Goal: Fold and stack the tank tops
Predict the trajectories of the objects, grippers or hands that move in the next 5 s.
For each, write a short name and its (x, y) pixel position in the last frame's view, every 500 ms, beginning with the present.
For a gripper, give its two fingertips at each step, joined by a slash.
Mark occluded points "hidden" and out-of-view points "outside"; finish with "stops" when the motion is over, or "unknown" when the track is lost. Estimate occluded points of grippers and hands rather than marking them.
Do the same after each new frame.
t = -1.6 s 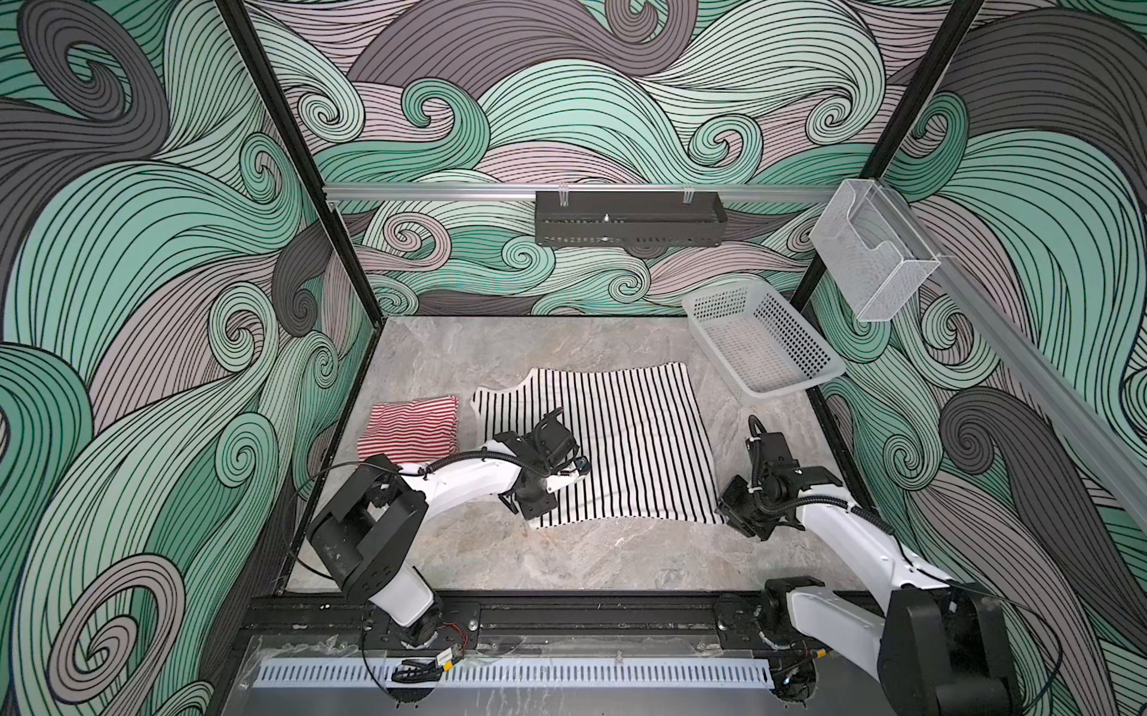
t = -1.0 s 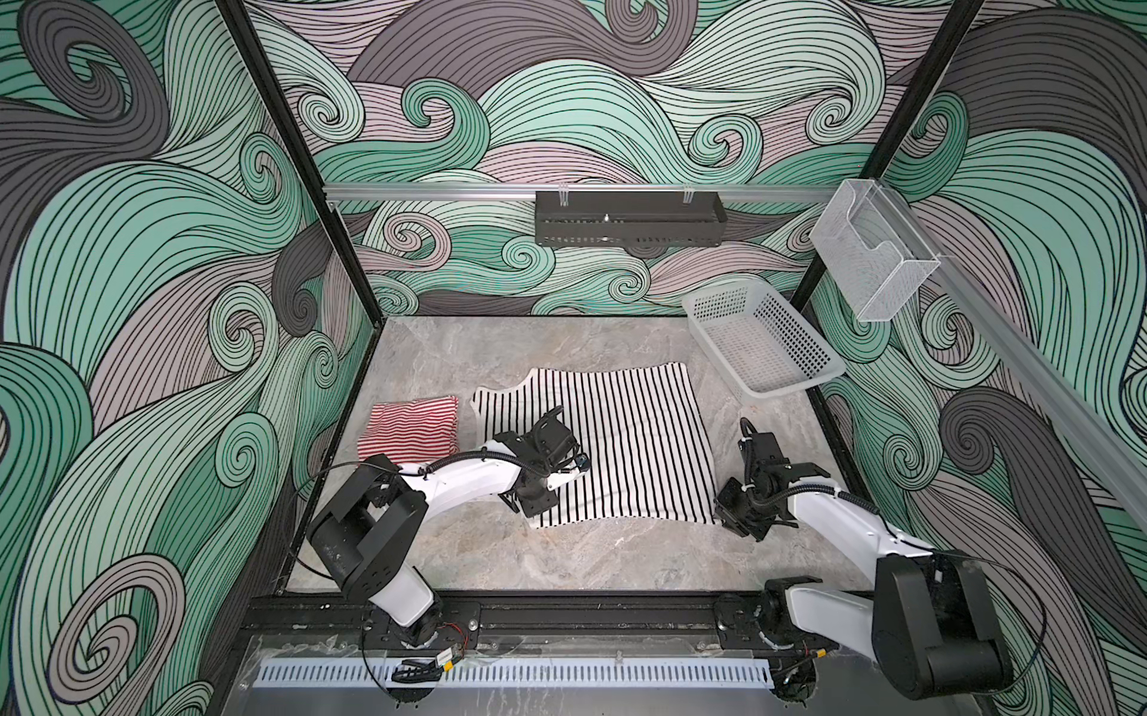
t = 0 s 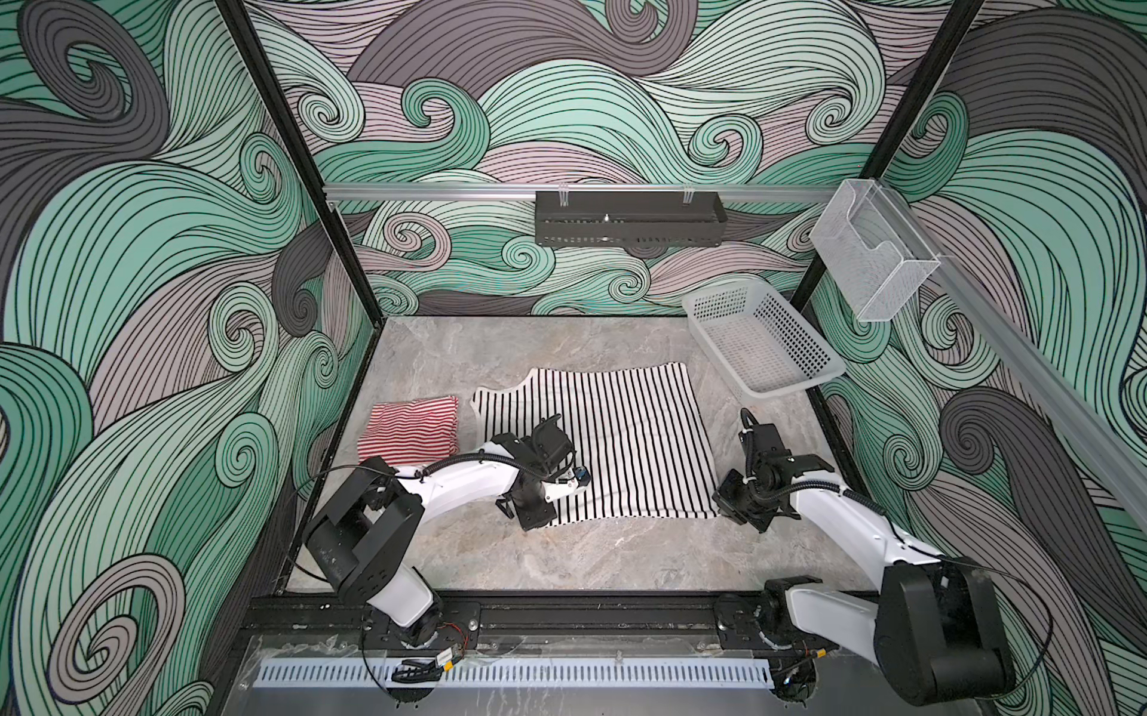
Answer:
left gripper: (516, 523)/(529, 530) (513, 528)/(526, 535) (513, 532)/(524, 538) (522, 533)/(529, 537) (523, 512)/(530, 516) (526, 475)/(533, 477) (528, 451)/(535, 453) (510, 458)/(521, 461) (495, 475)/(507, 481) (489, 491)/(502, 497) (486, 501)/(498, 507)
right gripper: (715, 508)/(720, 516) (715, 507)/(720, 515) (716, 506)/(722, 513) (722, 505)/(728, 512) (720, 474)/(726, 482) (706, 436)/(712, 443) (700, 417)/(705, 425) (693, 429)/(702, 439) (690, 439)/(703, 450) stops

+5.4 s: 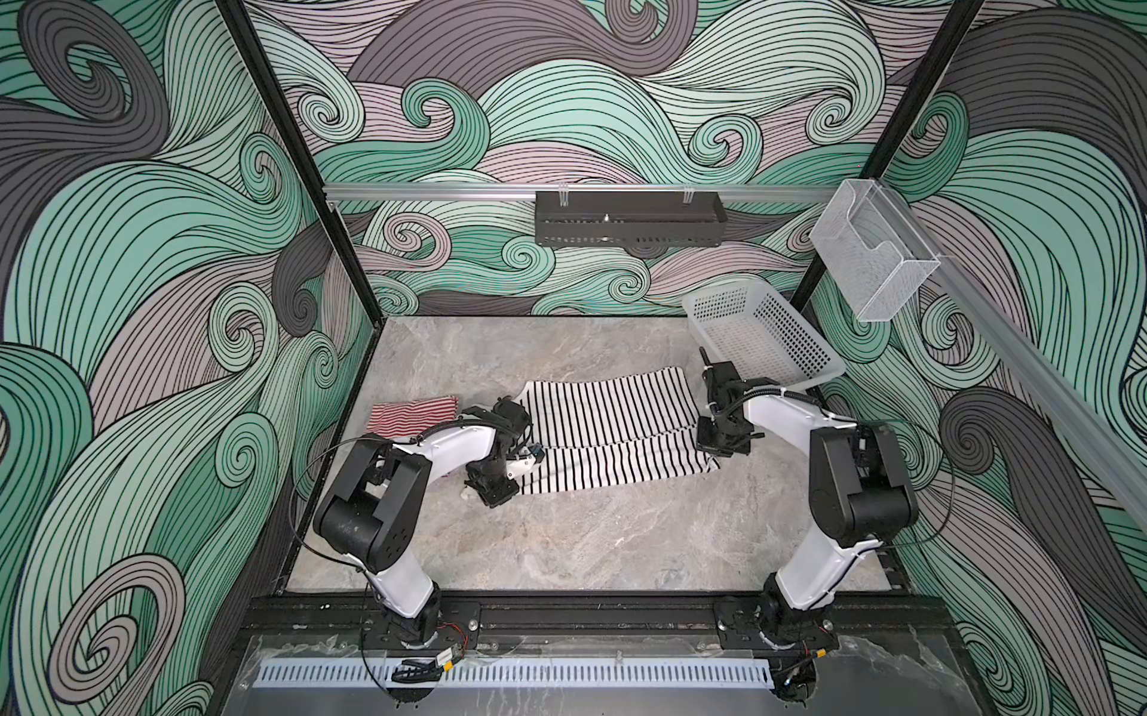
black-and-white striped tank top: (597, 435) (596, 436) (594, 437) (591, 437) (591, 440) (592, 443) (596, 455) (600, 472) (602, 485) stops
left gripper: (486, 501)/(498, 507) (485, 498)/(494, 503) (485, 495)/(492, 499) (487, 490)/(495, 494) (485, 492)/(492, 495) (491, 478)/(500, 482) (502, 481)/(510, 484) (508, 492)/(518, 495) (509, 485)/(522, 489) (524, 444)/(537, 448) (536, 412)/(548, 418)
right gripper: (697, 444)/(711, 455) (698, 460)/(710, 469) (696, 472)/(705, 479) (683, 471)/(692, 478) (687, 481)/(696, 488) (684, 472)/(693, 479) (683, 480)/(692, 487) (685, 489)/(695, 497) (681, 462)/(694, 473) (687, 436)/(701, 446) (692, 417)/(706, 426)

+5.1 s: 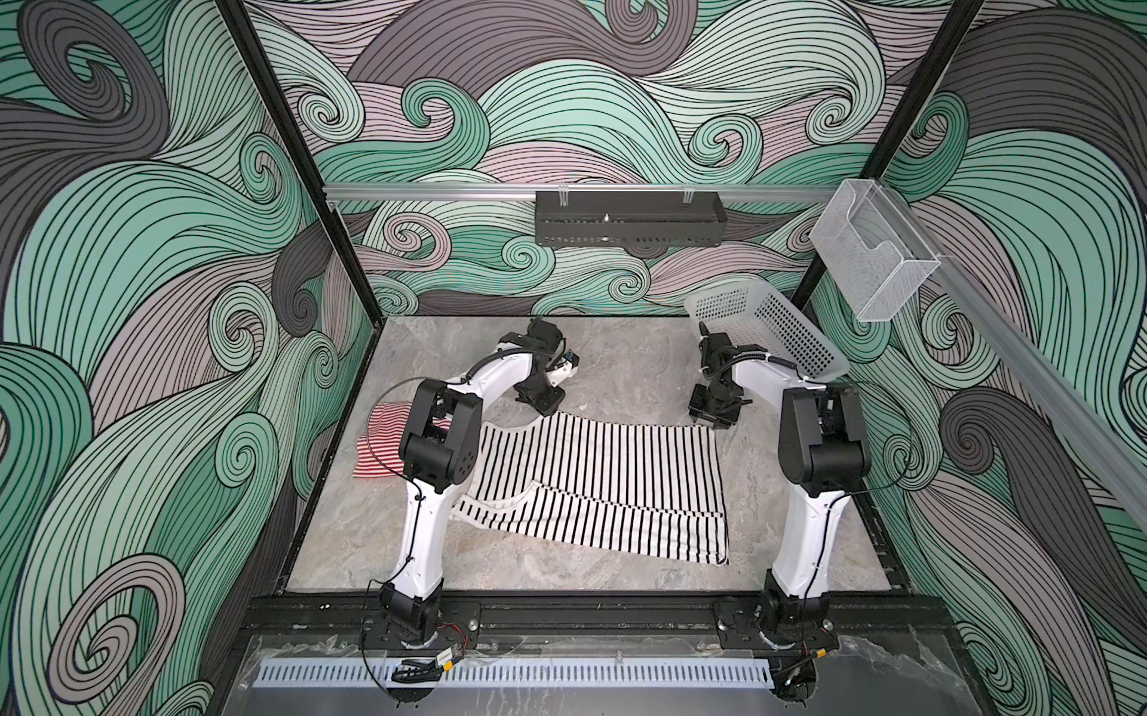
left gripper: (536, 412)/(548, 417) (536, 409)/(548, 414) (536, 406)/(548, 412) (534, 406)/(547, 412) (540, 409)/(548, 413) (541, 411)/(548, 415) (539, 414)/(546, 417) (534, 415)/(542, 419) (529, 428)/(536, 432) (526, 452)/(533, 455) (525, 465)/(532, 469)
right gripper: (692, 417)/(706, 426) (694, 418)/(708, 427) (695, 418)/(709, 427) (692, 415)/(705, 424) (689, 417)/(699, 424) (689, 418)/(697, 424) (693, 419)/(700, 424) (700, 424)/(707, 430) (703, 440)/(710, 445) (704, 458)/(711, 464) (703, 474)/(710, 479)

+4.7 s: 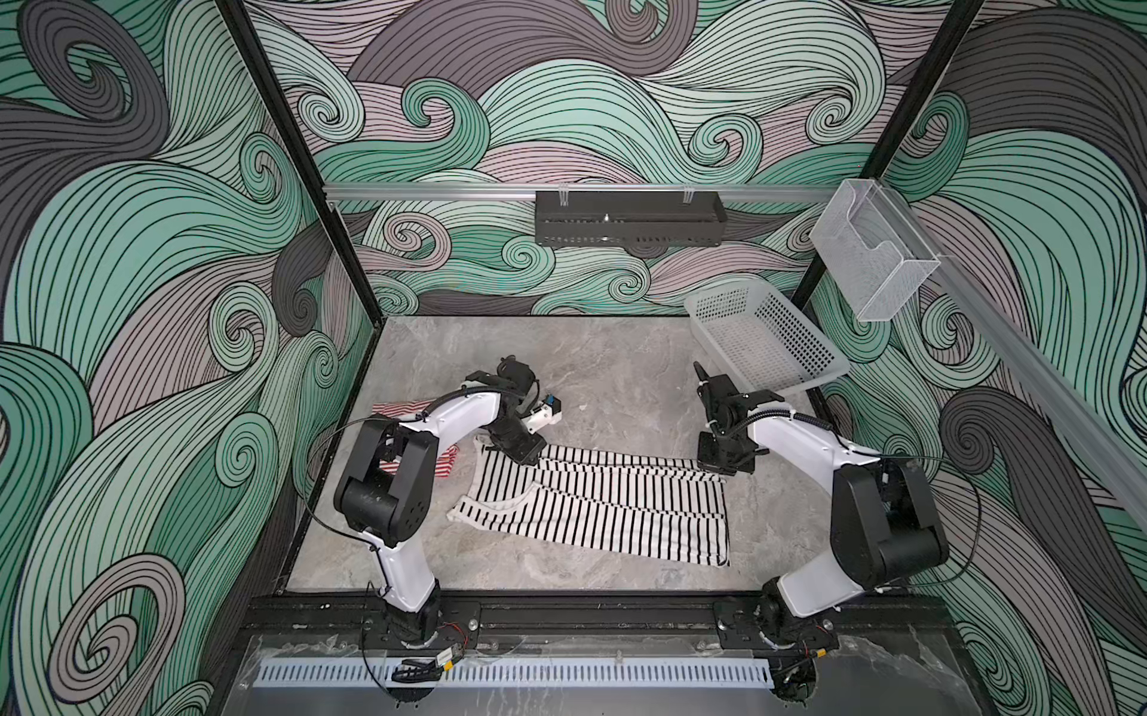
black-and-white striped tank top: (600, 501) (600, 501) (600, 503) (600, 503) (603, 496) (605, 468) (595, 440) (596, 444) (596, 447) (596, 449) (603, 458)
left gripper: (525, 462)/(532, 465) (525, 467)/(532, 471) (524, 481)/(534, 485) (528, 478)/(539, 481) (544, 475)/(551, 477) (556, 431)/(563, 433) (556, 398)/(564, 400) (542, 417)/(552, 420) (537, 423)/(547, 427) (545, 394)/(552, 398) (535, 386)/(542, 390)
right gripper: (704, 465)/(711, 471) (703, 480)/(710, 485) (700, 480)/(710, 487) (697, 486)/(708, 494) (697, 503)/(706, 510) (685, 507)/(694, 514) (659, 502)/(668, 510) (650, 468)/(662, 477) (646, 458)/(657, 466) (650, 468)/(658, 473) (662, 484)/(671, 489)

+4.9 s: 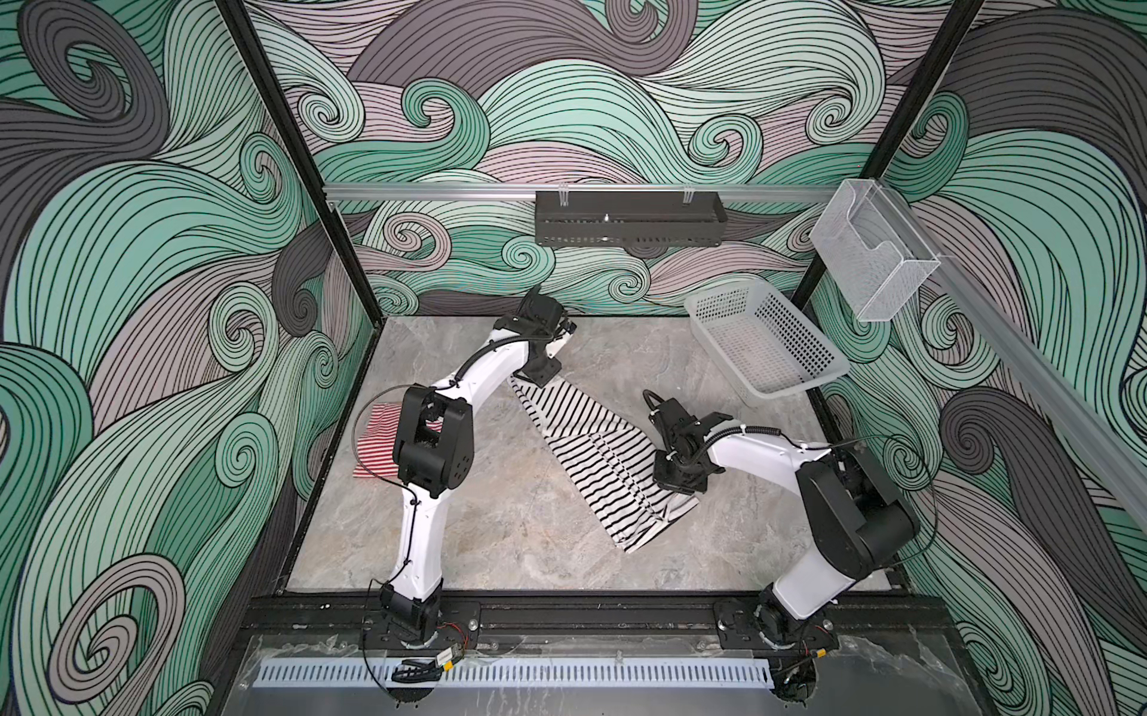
black-and-white striped tank top: (600, 456) (613, 465) (625, 473) (633, 478) (633, 478) (633, 478) (633, 478) (629, 473) (628, 467) stops
left gripper: (532, 381)/(539, 385) (546, 407)/(555, 410) (560, 432)/(570, 436) (566, 448)/(577, 452) (566, 453)/(577, 456) (566, 460)/(577, 464) (572, 453)/(579, 456) (591, 422)/(598, 424) (608, 410)/(615, 412) (620, 412)/(627, 414) (626, 417)/(633, 419)
right gripper: (660, 483)/(668, 489) (670, 487)/(679, 493) (680, 490)/(689, 497) (686, 494)/(695, 501) (686, 498)/(695, 505) (686, 501)/(695, 508) stops

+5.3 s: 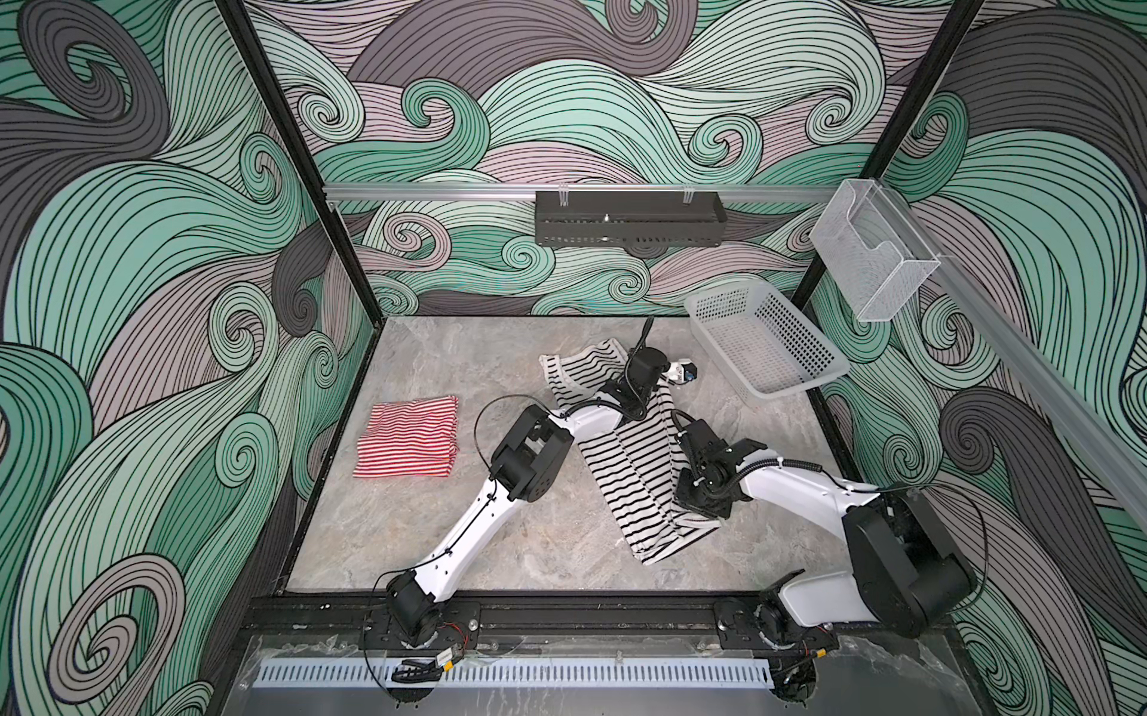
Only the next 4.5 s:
left gripper: (629, 417)/(636, 419) (617, 428)/(624, 430) (607, 418)/(614, 420) (595, 401)/(602, 403) (556, 410)/(563, 413) (541, 440)/(548, 444) (541, 425)/(550, 429) (548, 403)/(559, 407) (555, 388)/(568, 394) (563, 388)/(576, 394)
right gripper: (679, 503)/(688, 510) (686, 516)/(695, 523) (679, 521)/(688, 528) (627, 496)/(638, 505) (631, 508)/(640, 516) (688, 523)/(697, 530) (700, 492)/(710, 502) (707, 478)/(718, 490) (710, 478)/(720, 490) (710, 468)/(720, 480)

